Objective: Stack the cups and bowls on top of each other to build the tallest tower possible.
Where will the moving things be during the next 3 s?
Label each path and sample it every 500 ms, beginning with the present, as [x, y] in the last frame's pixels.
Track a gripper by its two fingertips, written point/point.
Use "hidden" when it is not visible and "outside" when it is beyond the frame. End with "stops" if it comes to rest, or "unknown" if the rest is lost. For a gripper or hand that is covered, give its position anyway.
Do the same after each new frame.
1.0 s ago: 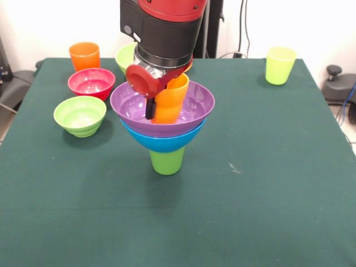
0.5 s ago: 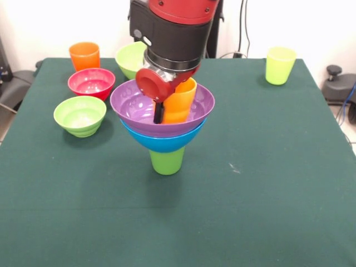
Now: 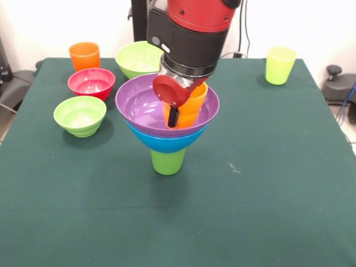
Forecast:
light orange cup: [185, 105] [191, 110] [195, 113] [209, 112] [229, 103] [243, 111] [257, 127]
purple bowl: [167, 106] [172, 108] [176, 111] [196, 115] [232, 130] [250, 157] [262, 161]
blue bowl: [167, 122] [171, 124] [173, 125] [189, 128] [211, 135] [201, 148] [201, 149]
green ribbed cup: [168, 154] [169, 155] [170, 155] [174, 155] [173, 154] [154, 158] [153, 159]
gripper: [176, 122]/[176, 122] [182, 126]/[182, 126] [184, 128]/[184, 128] [195, 127]/[195, 127] [218, 119]/[218, 119] [237, 131]/[237, 131] [248, 148]/[248, 148]

